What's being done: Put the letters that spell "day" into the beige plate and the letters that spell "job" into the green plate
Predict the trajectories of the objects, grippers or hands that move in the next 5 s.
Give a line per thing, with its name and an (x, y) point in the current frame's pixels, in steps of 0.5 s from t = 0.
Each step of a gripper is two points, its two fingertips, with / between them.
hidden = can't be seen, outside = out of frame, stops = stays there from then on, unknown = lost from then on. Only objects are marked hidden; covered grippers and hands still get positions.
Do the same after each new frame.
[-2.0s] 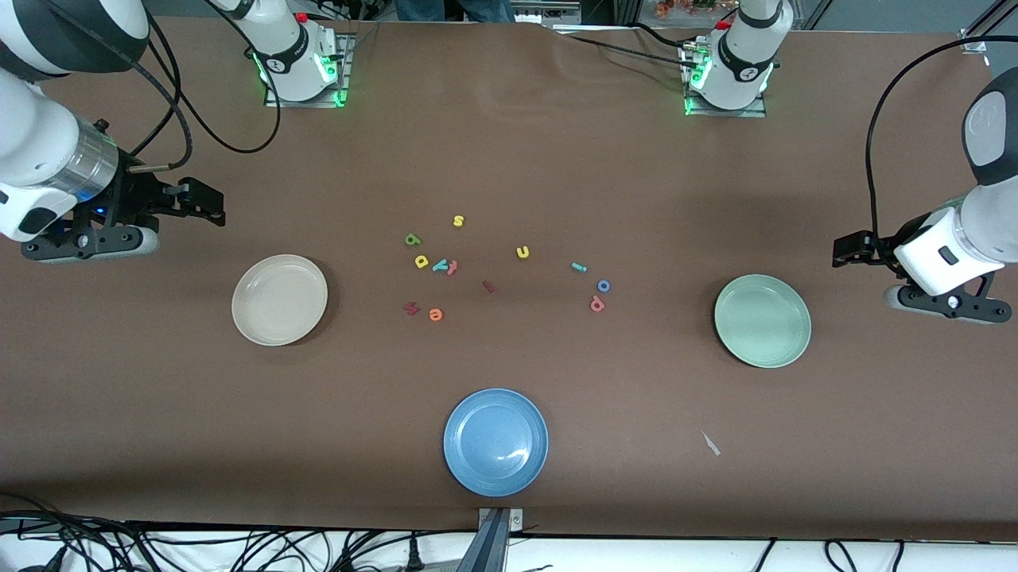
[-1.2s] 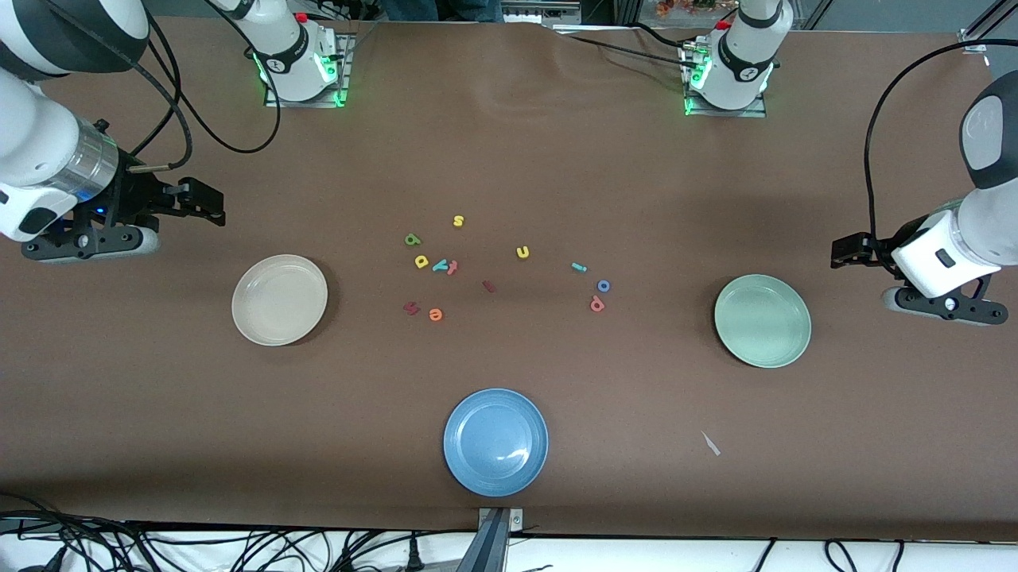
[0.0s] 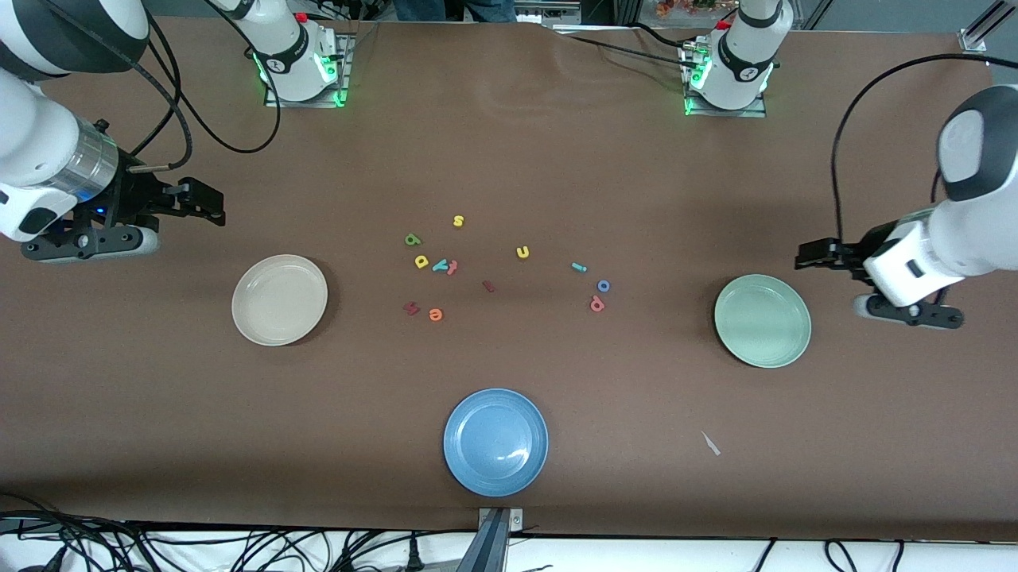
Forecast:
blue letter o: (603, 286) (603, 286) (603, 286) hidden hidden hidden hidden hidden hidden hidden (738, 308)
robot's left gripper: (797, 264)/(850, 273) (682, 286)/(732, 287) (600, 290)/(641, 287) (588, 287)/(620, 284) (593, 287)/(615, 285) (597, 287)/(607, 286) (667, 296)/(679, 295) (741, 300)/(752, 300) (730, 309)/(761, 308) (663, 294)/(704, 287) (578, 271)/(602, 265)
robot's right gripper: (161, 227)/(221, 220) (161, 227)/(221, 221) (165, 232)/(226, 224) (171, 235)/(230, 228) (192, 246)/(248, 235) (288, 253)/(341, 243) (352, 258)/(401, 248) (381, 259)/(422, 245) (384, 247)/(421, 232) (393, 246)/(428, 232) (398, 247)/(428, 234)

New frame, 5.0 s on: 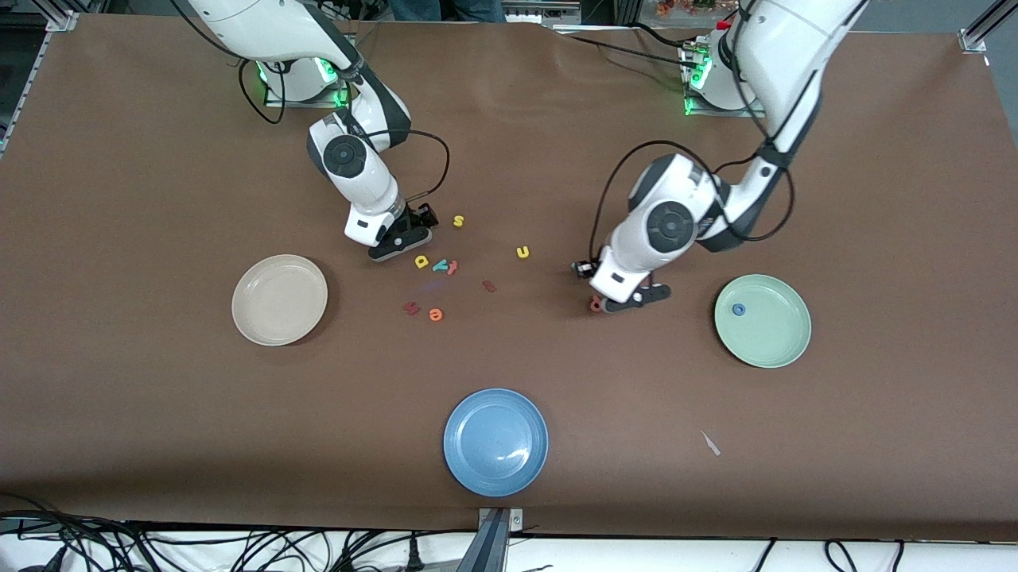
robot's left gripper: (583, 274)/(609, 267) (571, 270)/(591, 265) (577, 274)/(596, 270) (577, 270)/(592, 267) (575, 267)/(589, 265) (576, 267)/(588, 265) (578, 266)/(586, 265) (580, 266)/(584, 266) (584, 273)/(588, 272) (681, 298)/(685, 297) (784, 298)/(788, 298)
robot's right gripper: (397, 247)/(428, 234) (400, 248)/(426, 236) (407, 247)/(422, 240) (391, 248)/(402, 242) (298, 270)/(309, 263) (282, 276)/(301, 262) (281, 280)/(311, 260) (361, 263)/(392, 248) (402, 257)/(431, 243) (408, 258)/(432, 245) (409, 262)/(433, 248)

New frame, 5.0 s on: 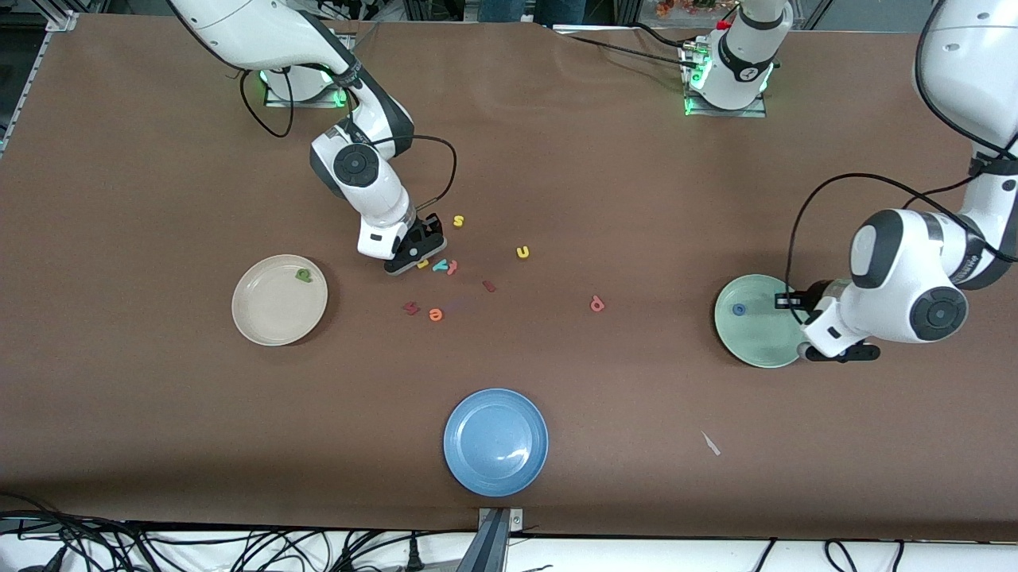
yellow letter a: (422, 261) (422, 261) (414, 266) hidden hidden (248, 305) stops
robot's left gripper: (779, 298)/(783, 298) (774, 304)/(778, 304) (753, 311)/(782, 311) (653, 323)/(692, 308) (598, 326)/(627, 300) (584, 319)/(607, 291) (584, 319)/(603, 296) (587, 315)/(596, 304) (597, 325)/(603, 316) (689, 317)/(699, 310) (759, 305)/(770, 301)
robot's right gripper: (409, 261)/(433, 248) (411, 265)/(432, 254) (415, 266)/(425, 260) (332, 285)/(342, 278) (255, 300)/(272, 287) (285, 298)/(313, 279) (364, 278)/(392, 264) (408, 271)/(436, 260) (424, 262)/(452, 252) (425, 265)/(452, 254) (420, 268)/(446, 259)

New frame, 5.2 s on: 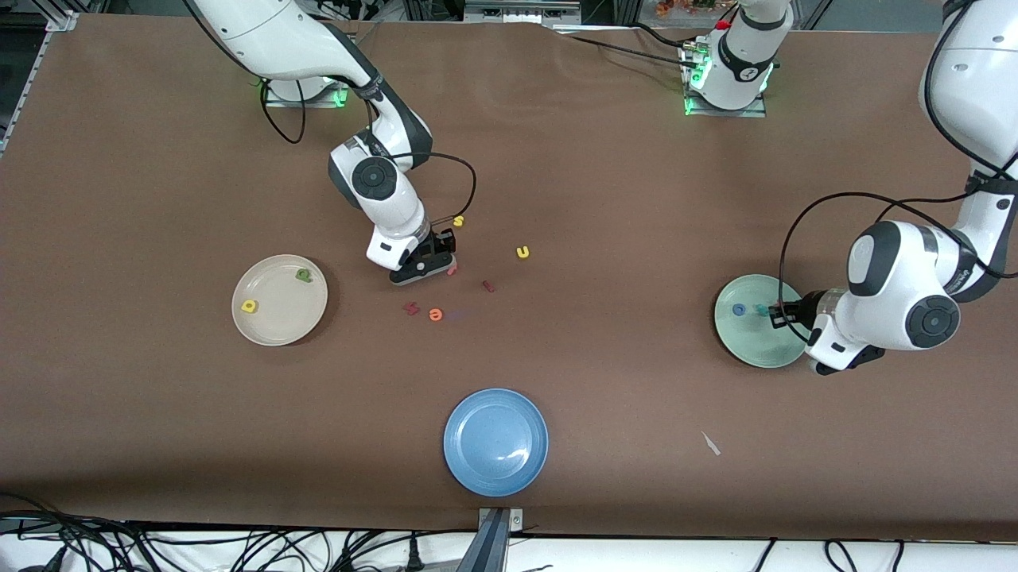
robot's left gripper: (771, 310)/(782, 306) (776, 317)/(787, 314) (778, 330)/(808, 322) (803, 334)/(852, 323) (849, 313)/(912, 312) (852, 303)/(917, 304) (849, 298)/(915, 299) (815, 277)/(882, 280) (834, 257)/(902, 266) stops
robot's right gripper: (420, 268)/(445, 260) (430, 272)/(454, 263) (432, 274)/(455, 265) (436, 275)/(451, 269) (414, 281)/(429, 275) (316, 288)/(332, 279) (257, 295)/(282, 279) (232, 304)/(274, 280) (191, 265)/(241, 247) (131, 207)/(191, 196) (119, 202)/(180, 193)

